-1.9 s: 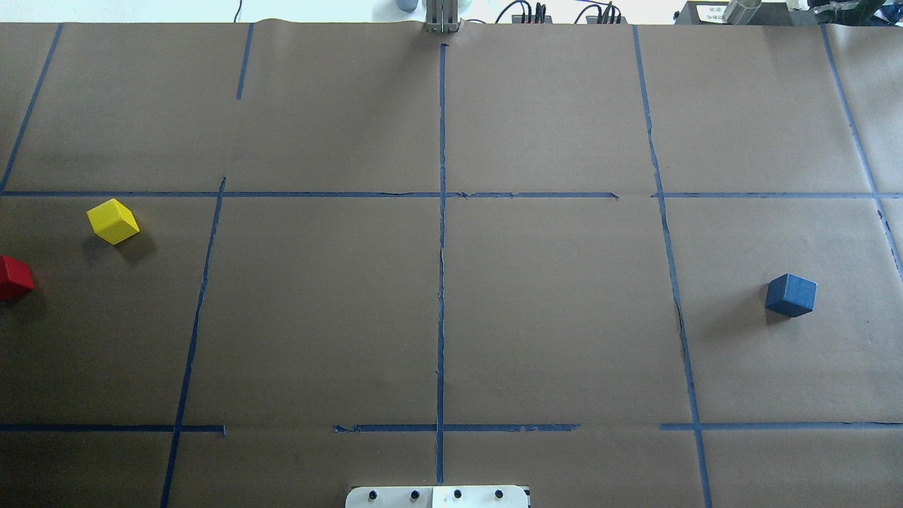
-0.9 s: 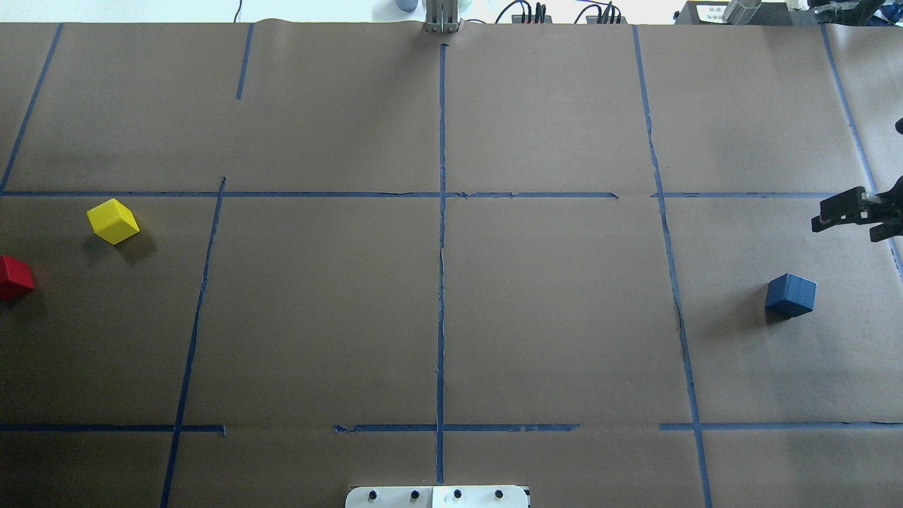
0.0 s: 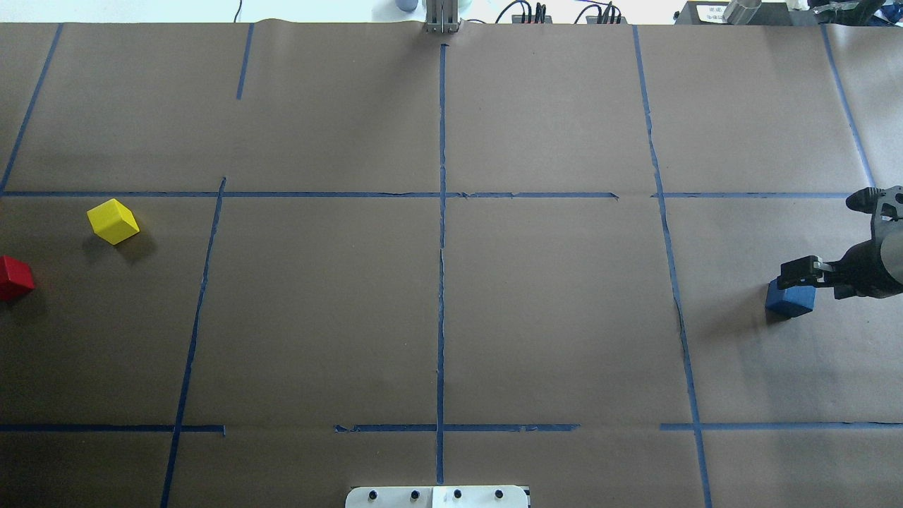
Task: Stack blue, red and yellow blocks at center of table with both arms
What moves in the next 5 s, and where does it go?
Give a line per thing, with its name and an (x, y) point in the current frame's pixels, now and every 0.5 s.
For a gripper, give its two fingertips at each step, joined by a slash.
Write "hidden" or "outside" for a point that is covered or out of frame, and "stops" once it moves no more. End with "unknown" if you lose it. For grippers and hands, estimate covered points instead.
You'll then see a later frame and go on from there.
blue block: (790, 295) (790, 295) (790, 295) (767, 281) (664, 255) (541, 245) (466, 245) (440, 253) (441, 262) stops
robot's right gripper: (778, 302)/(831, 311) (770, 310)/(823, 318) (768, 314)/(811, 319) (746, 299)/(776, 302) (639, 275)/(668, 274) (507, 262)/(538, 259) (438, 270)/(468, 268) (426, 277)/(455, 276) (427, 284)/(457, 283) (413, 270)/(465, 269) (450, 205)/(504, 205)

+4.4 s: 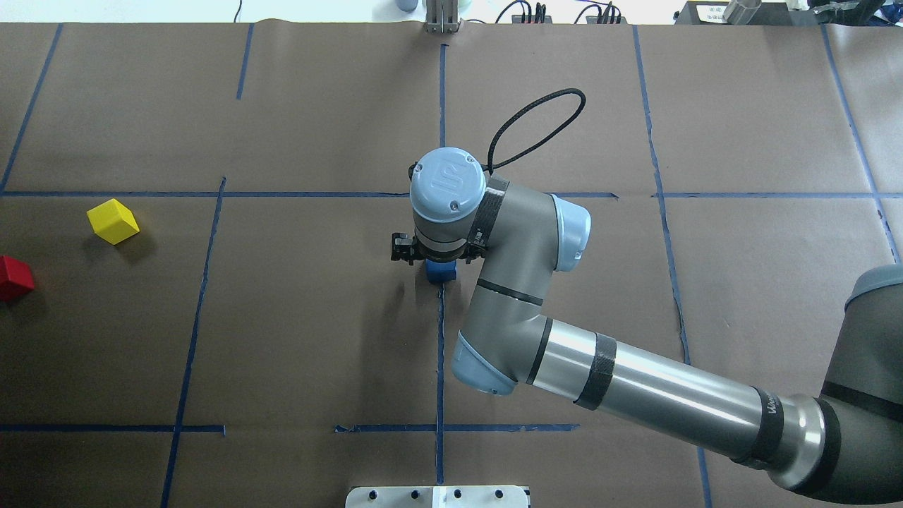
robot's left gripper: outside outside outside outside outside outside outside outside/(12, 244) outside/(29, 265) outside/(28, 276) outside/(24, 284)
robot's right gripper: (414, 274)/(465, 272) (442, 213)/(496, 213) (572, 150)/(623, 144) (777, 151)/(823, 134) outside outside stops

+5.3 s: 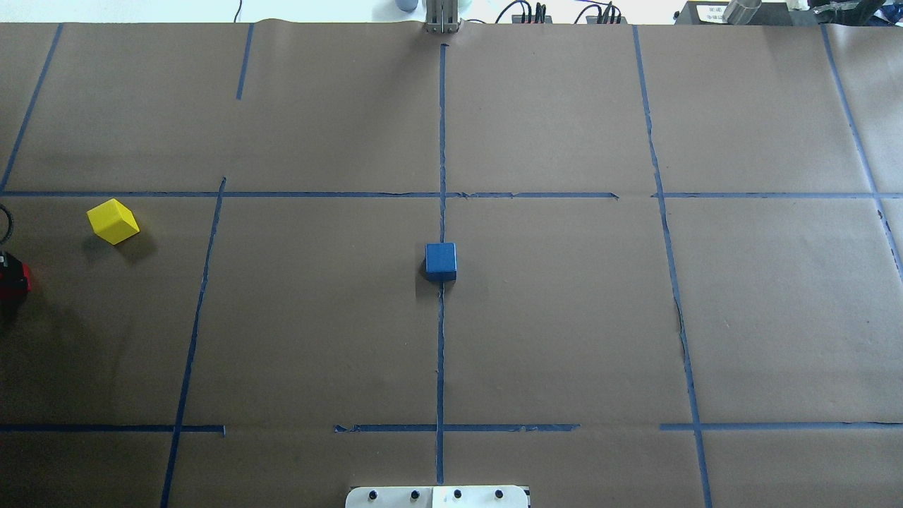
red block: (10, 279) (70, 242) (163, 227) (286, 213) (390, 217) (433, 240) (440, 256) stops
robot's left gripper: outside/(31, 278) (51, 258)/(82, 251) (151, 237)/(180, 234) (275, 224)/(307, 222) (384, 225)/(418, 225) (421, 251)/(453, 252) (425, 269)/(457, 271) stops

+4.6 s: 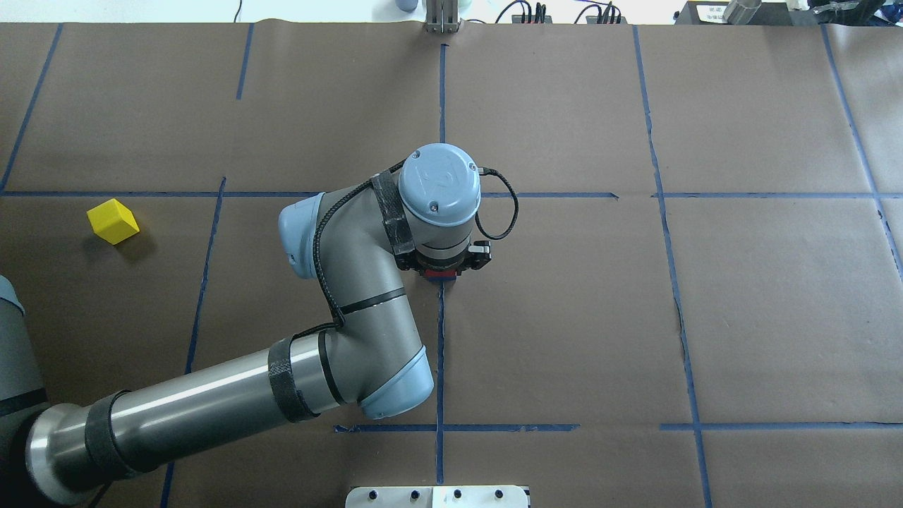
robot's left gripper: (425, 270)/(457, 270) (423, 266)/(455, 266) (421, 265)/(461, 265) (411, 249)/(466, 248) (319, 207)/(375, 211) (175, 169)/(223, 192) (83, 171)/(110, 206) (78, 181)/(96, 219) (85, 189)/(106, 224) (102, 208)/(122, 242) (109, 217)/(127, 249)

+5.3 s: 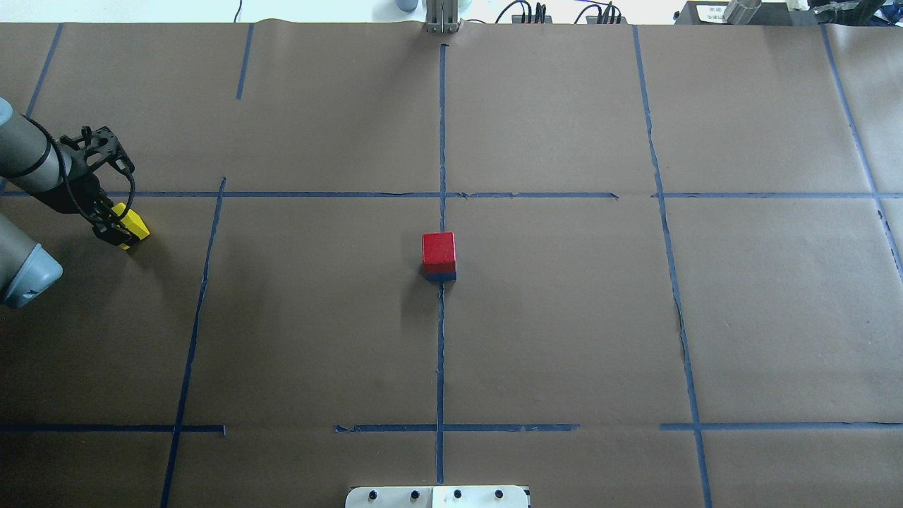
yellow block: (126, 226) (156, 202) (249, 214) (344, 226) (420, 239) (437, 236) stops
robot's left gripper: (123, 221)/(135, 242) (154, 202)/(173, 216) (250, 223)/(278, 222) (342, 235)/(376, 231) (410, 245)/(444, 242) (424, 241)/(458, 239) (420, 245)/(453, 242) (420, 245)/(453, 243) (420, 245)/(454, 243) (418, 245)/(457, 244) (410, 234)/(469, 232)

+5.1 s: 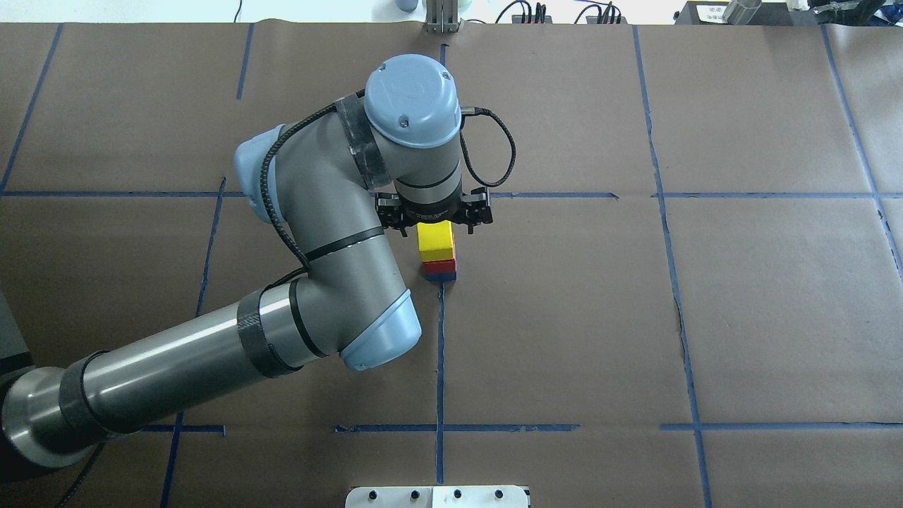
robot's left gripper: (400, 228)/(460, 226) (276, 193)/(337, 203) (53, 139)/(109, 161) outside outside outside stops

